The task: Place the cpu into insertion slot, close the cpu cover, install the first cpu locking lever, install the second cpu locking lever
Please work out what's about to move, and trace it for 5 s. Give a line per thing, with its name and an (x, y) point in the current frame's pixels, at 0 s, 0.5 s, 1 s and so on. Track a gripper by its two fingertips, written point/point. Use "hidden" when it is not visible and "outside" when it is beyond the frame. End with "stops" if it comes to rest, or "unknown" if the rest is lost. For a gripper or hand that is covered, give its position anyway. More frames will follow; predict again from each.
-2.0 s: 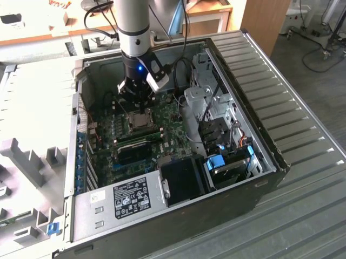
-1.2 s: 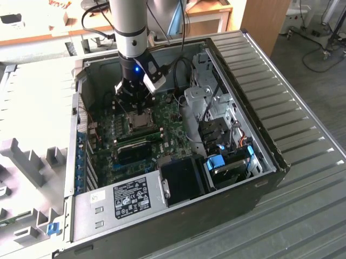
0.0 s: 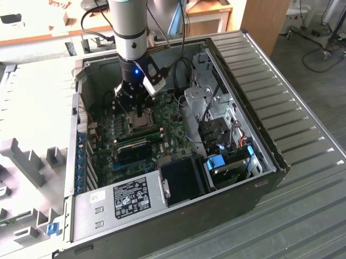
black robot gripper: (138, 117)/(141, 117) (137, 118)/(139, 118) (136, 119)/(138, 118) (135, 119)/(137, 119) (134, 120)/(136, 119) (134, 121)/(136, 120) (133, 122)/(136, 121) stops

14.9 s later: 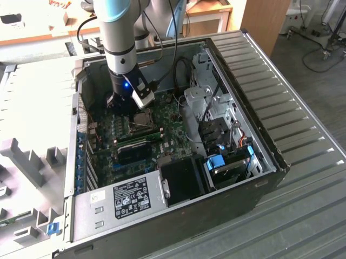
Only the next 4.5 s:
black robot gripper: (131, 126)/(133, 126) (131, 126)/(133, 125) (131, 124)/(133, 124) (130, 123)/(132, 122) (130, 122)/(132, 122) (130, 121)/(132, 121) stops

